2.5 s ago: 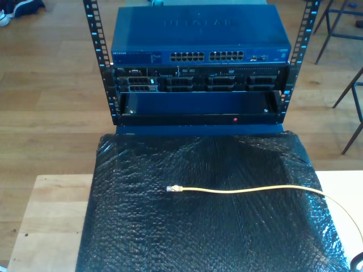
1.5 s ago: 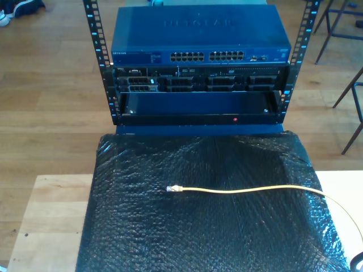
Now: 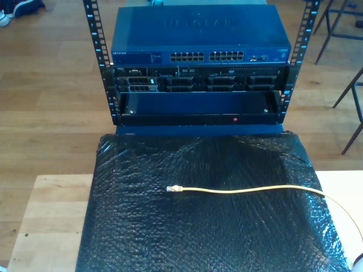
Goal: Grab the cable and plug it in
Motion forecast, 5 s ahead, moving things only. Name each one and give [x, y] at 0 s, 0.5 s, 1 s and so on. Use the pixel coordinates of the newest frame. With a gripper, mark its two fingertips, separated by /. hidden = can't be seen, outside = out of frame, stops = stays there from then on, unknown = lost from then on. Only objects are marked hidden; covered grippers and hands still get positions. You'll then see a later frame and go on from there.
left gripper: outside outside outside outside [11, 268]/[0, 271] [19, 258]/[0, 271] [34, 247]/[9, 271] [42, 243]/[16, 271] [48, 240]/[22, 271] [49, 239]/[23, 271] [53, 238]/[27, 271]
right gripper: outside outside outside outside outside outside outside outside [338, 96]/[344, 131] [320, 90]/[324, 123] [296, 88]/[299, 122]

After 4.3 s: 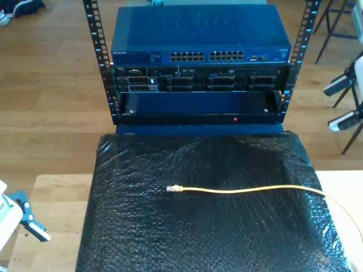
left gripper: [48, 240]/[22, 271] [52, 238]/[26, 271] [55, 238]/[28, 271] [59, 237]/[33, 271] [66, 234]/[41, 271] [83, 229]/[62, 270] [94, 223]/[74, 263] [97, 223]/[78, 262] stops
right gripper: [326, 92]/[331, 126] [311, 86]/[314, 120] [274, 92]/[277, 126] [239, 102]/[242, 135] [216, 115]/[219, 149] [197, 135]/[200, 169] [187, 151]/[189, 182] [181, 166]/[181, 195] [179, 175]/[179, 203] [179, 177]/[179, 205] [180, 180]/[180, 206]

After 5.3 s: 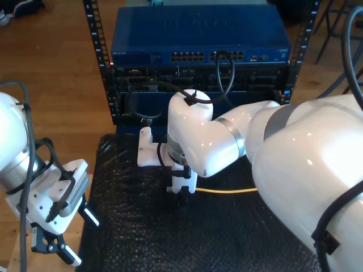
yellow ethernet cable: [270, 189] [270, 189] [270, 189] [270, 190] [270, 190] [270, 190] [270, 190] [272, 187] [279, 182] [293, 180] [303, 183]
left gripper: [98, 224]/[78, 263] [98, 224]/[78, 264] [98, 225]/[78, 264] [98, 225]/[78, 264] [98, 224]/[78, 263] [98, 224]/[78, 263] [98, 224]/[78, 263] [100, 219]/[81, 258] [105, 206]/[87, 245] [123, 179]/[108, 218] [151, 151]/[139, 190]
right gripper: [181, 181]/[181, 206] [181, 182]/[181, 205] [181, 183]/[181, 204] [180, 185]/[180, 203] [180, 188]/[180, 202] [181, 190]/[181, 202] [182, 192]/[182, 200] [185, 184]/[185, 193] [200, 171]/[199, 179] [233, 163]/[232, 171] [258, 164]/[257, 173]

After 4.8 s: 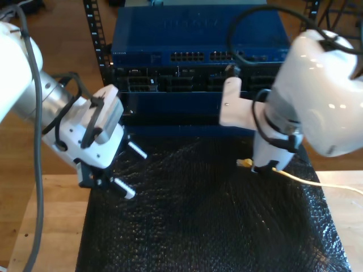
yellow ethernet cable: [302, 180] [305, 187] [307, 194] [310, 198] [310, 194] [309, 191] [307, 191] [302, 190] [296, 187] [290, 184] [287, 180]
left gripper: [145, 157]/[132, 196] [160, 143]/[148, 182] [175, 129]/[165, 168] [189, 118]/[180, 157] [201, 123]/[190, 162] [209, 125]/[197, 164] [209, 125]/[198, 164] [210, 125]/[199, 164] [210, 124]/[199, 163] [209, 122]/[199, 161] [206, 118]/[198, 157]
right gripper: [256, 163]/[254, 171] [262, 165]/[262, 175] [268, 168]/[269, 179] [272, 168]/[274, 180] [269, 159]/[271, 171] [263, 151]/[266, 163] [254, 146]/[256, 158] [241, 143]/[243, 155] [226, 141]/[228, 154] [216, 138]/[218, 150] [213, 131]/[215, 143]

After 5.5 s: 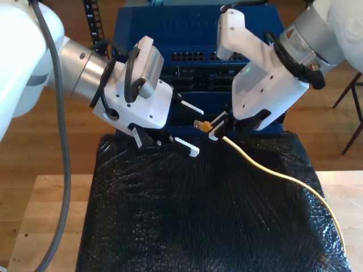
yellow ethernet cable: [283, 176] [282, 173] [278, 169] stops
left gripper: [202, 114]/[196, 152] [197, 104]/[193, 144] [198, 105]/[195, 143] [201, 104]/[199, 138] [202, 105]/[199, 135] [200, 107]/[198, 135] [199, 109]/[197, 134] [199, 111]/[197, 133] [199, 112]/[197, 132] stops
right gripper: [210, 125]/[212, 137] [208, 121]/[209, 132] [205, 116]/[206, 128] [204, 118]/[205, 130] stops

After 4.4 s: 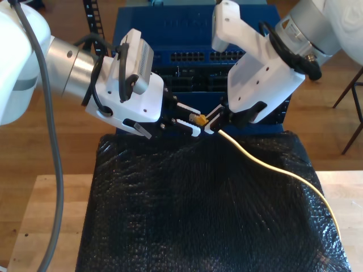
left gripper: [200, 113]/[198, 131] [200, 114]/[199, 131] [201, 114]/[200, 131] [201, 116]/[200, 132] [201, 118]/[200, 131] [202, 119]/[201, 131] [205, 113]/[203, 124] [207, 106]/[206, 116] [201, 104]/[200, 113] [198, 109]/[197, 117] [199, 107]/[199, 114]
right gripper: [206, 118]/[207, 130] [206, 119]/[207, 131] [206, 119]/[208, 132] [206, 120]/[208, 132] [206, 120]/[207, 132] [206, 119]/[208, 134] [211, 108]/[214, 138] [221, 90]/[225, 134] [235, 77]/[240, 124] [246, 66]/[250, 116] [251, 61]/[256, 117]

